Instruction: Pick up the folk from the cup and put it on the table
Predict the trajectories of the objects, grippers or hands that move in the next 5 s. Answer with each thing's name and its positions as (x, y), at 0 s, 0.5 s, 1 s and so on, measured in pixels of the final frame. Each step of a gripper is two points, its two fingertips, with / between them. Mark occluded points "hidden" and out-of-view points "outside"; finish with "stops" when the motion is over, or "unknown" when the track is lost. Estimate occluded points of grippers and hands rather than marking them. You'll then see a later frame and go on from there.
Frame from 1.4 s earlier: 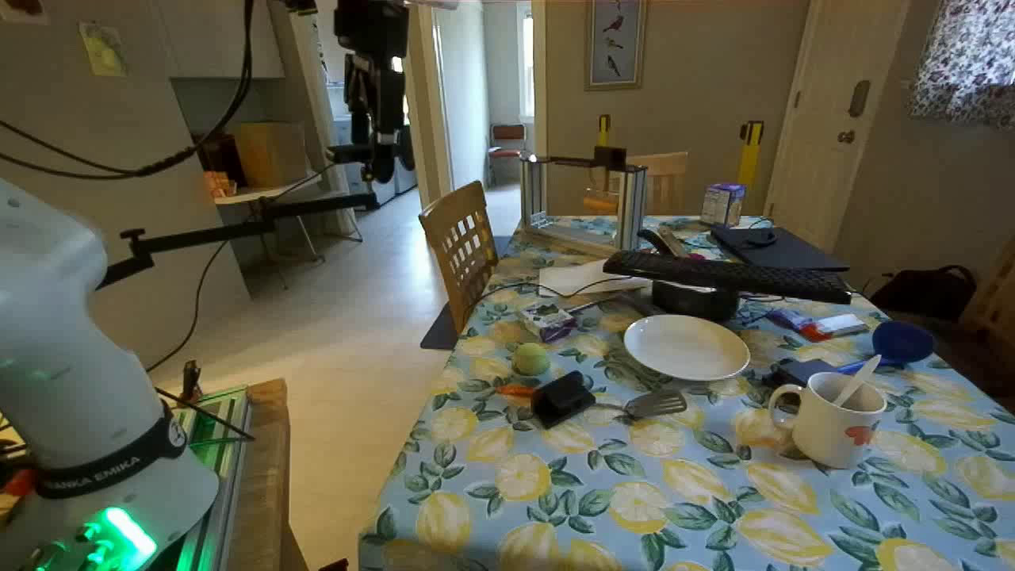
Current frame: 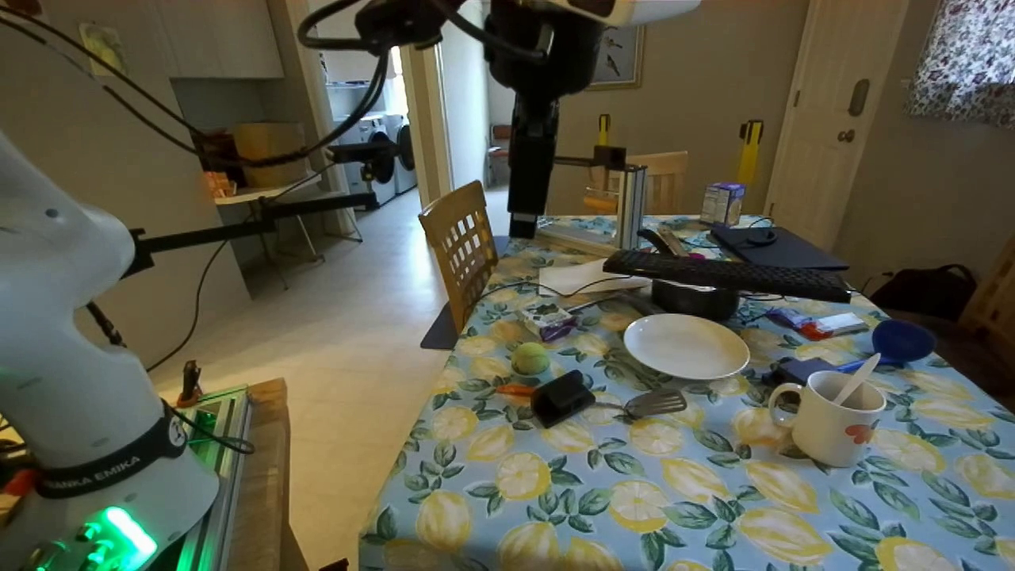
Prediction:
gripper: (522, 239)/(529, 183) (555, 229)/(575, 175) (700, 251)/(735, 200) (816, 339)/(883, 289) (822, 332)/(891, 282) (937, 337)/(999, 268) (856, 307)/(880, 254) (883, 324)/(905, 269) (883, 374)/(886, 327) (867, 358)/(847, 324) (857, 345)/(832, 308)

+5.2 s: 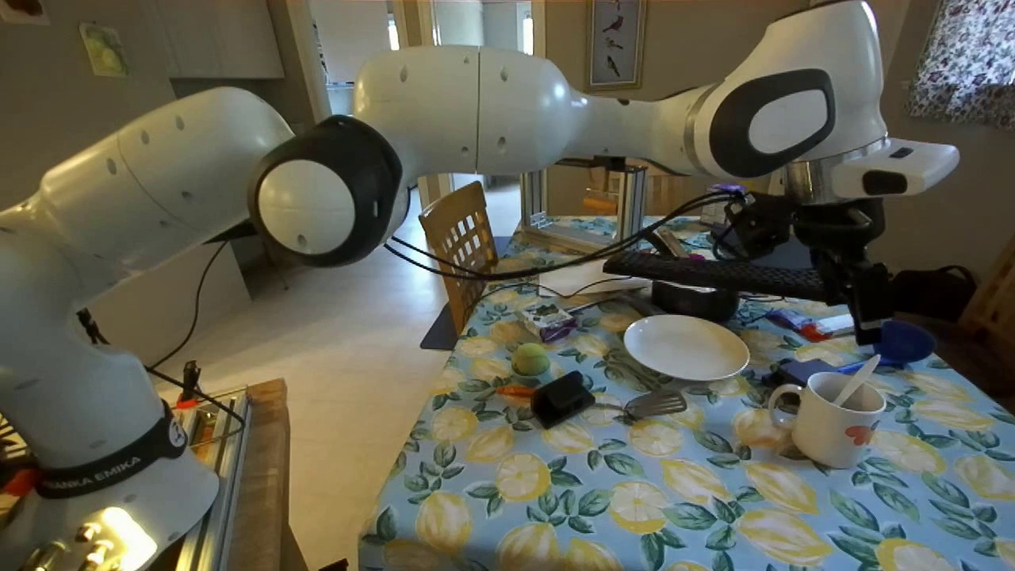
gripper: (868, 343)/(839, 307) (874, 362)/(833, 336) (879, 366)/(836, 345) (909, 360)/(860, 341) (906, 350)/(844, 332) (889, 379)/(835, 354) (875, 383)/(844, 366) (871, 376)/(865, 373) (868, 358)/(867, 357) (892, 366)/(875, 362) (881, 366)/(852, 362)

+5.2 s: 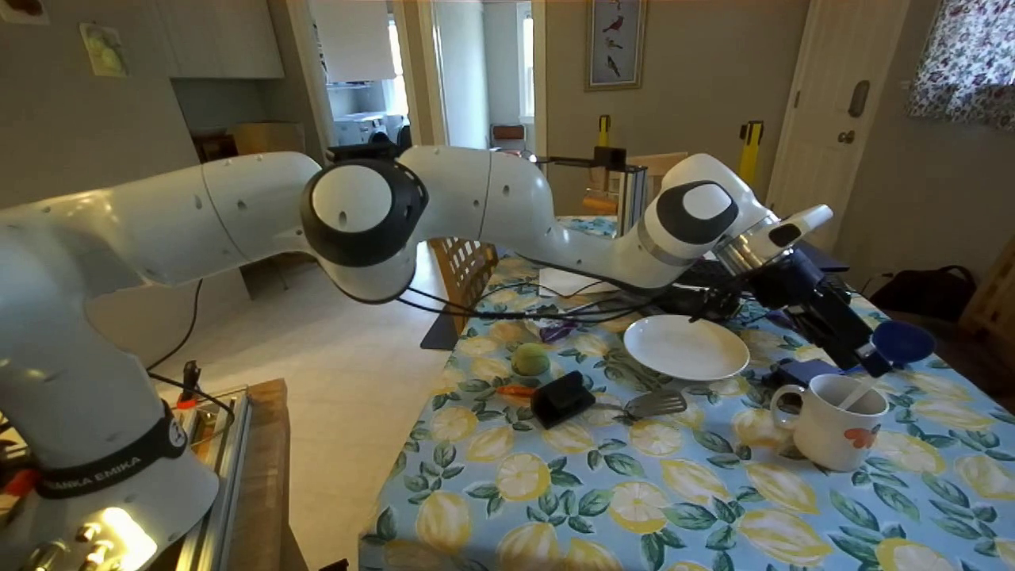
white plastic fork: (852, 398) (852, 398) (852, 398) (850, 400) (849, 403) (849, 396) (848, 377) (843, 327) (808, 298) (743, 305) (704, 312)
gripper: (883, 369)/(853, 364) (909, 353)/(868, 346) (929, 388)/(874, 368) (915, 393)/(863, 372) (909, 393)/(879, 381) (900, 388)/(892, 384) (890, 345)/(882, 342) (895, 287)/(888, 285) (849, 267)/(843, 266) (770, 293)/(764, 291) (743, 299)/(738, 298)

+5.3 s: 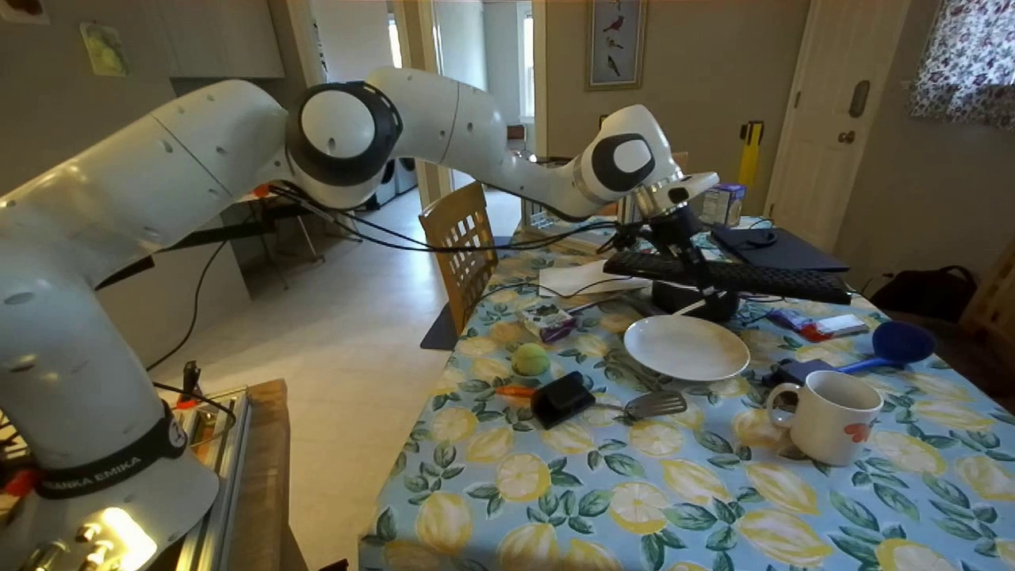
white plastic fork: (679, 312) (631, 339) (627, 333) (625, 324) (577, 327) (539, 347) (543, 344) (553, 311) (528, 290) (505, 303) (489, 307)
gripper: (717, 303)/(715, 302) (667, 335)/(669, 333) (646, 342)/(650, 340) (653, 330)/(656, 328) (605, 312)/(608, 310) (561, 356)/(567, 355) (563, 354)/(569, 352) (592, 293)/(596, 290) (561, 284)/(564, 281) (534, 295)/(539, 294) (519, 297)/(524, 297)

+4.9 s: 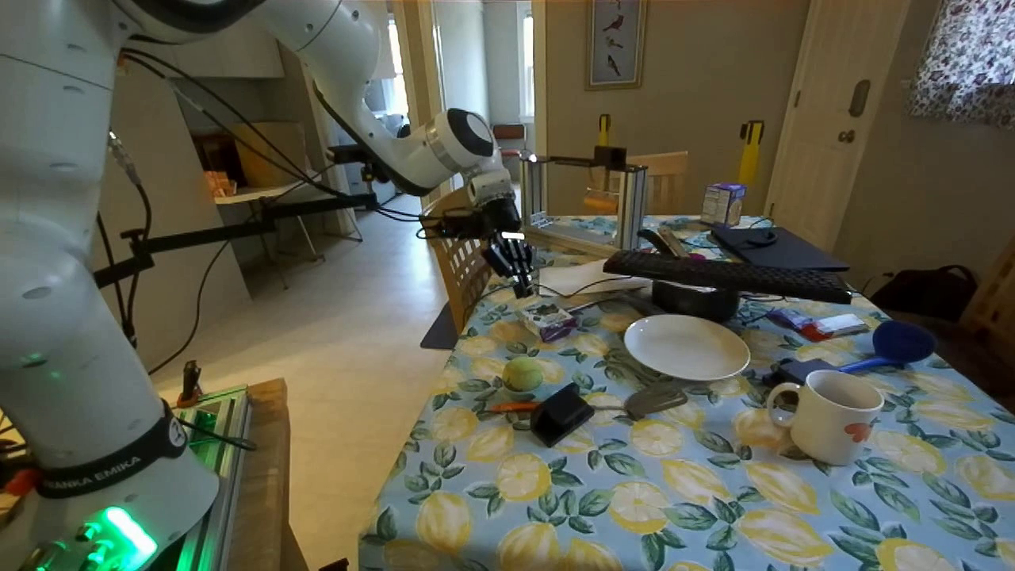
white plastic fork: (495, 306) (473, 308) (463, 320) (473, 329) (500, 344) (501, 350) (514, 371) (526, 368) (527, 367) (517, 361) (510, 355)
gripper: (526, 295)/(531, 295) (497, 296)/(503, 298) (482, 302)/(489, 305) (500, 322)/(506, 326) (534, 344)/(539, 348) (535, 352)/(540, 355) (549, 374)/(554, 378) (562, 368)/(567, 372) (568, 371)/(571, 374) (559, 363)/(561, 368) (549, 358)/(550, 363)

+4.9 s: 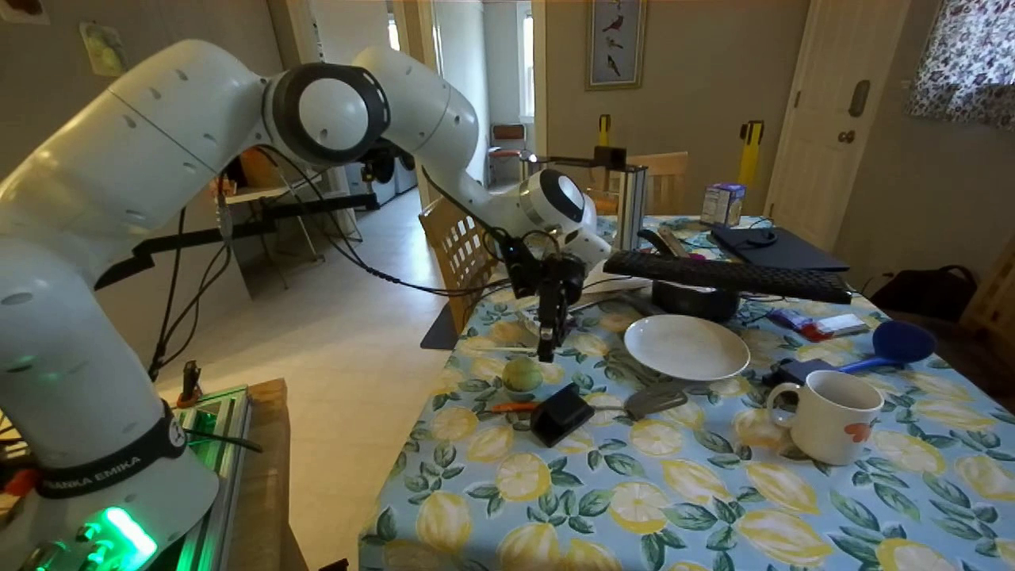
white plastic fork: (504, 351) (525, 367) (531, 368) (534, 367) (515, 355) (511, 351) (511, 328) (511, 344) (520, 360) (523, 356) (526, 351)
gripper: (546, 355)/(548, 360) (565, 371)/(567, 376) (574, 372)/(576, 377) (573, 371)/(575, 375) (556, 356)/(557, 360) (549, 352)/(550, 357) (551, 315)/(551, 321) (555, 340)/(555, 347) (564, 359)/(564, 366) (567, 354)/(568, 361) (574, 349)/(575, 356)

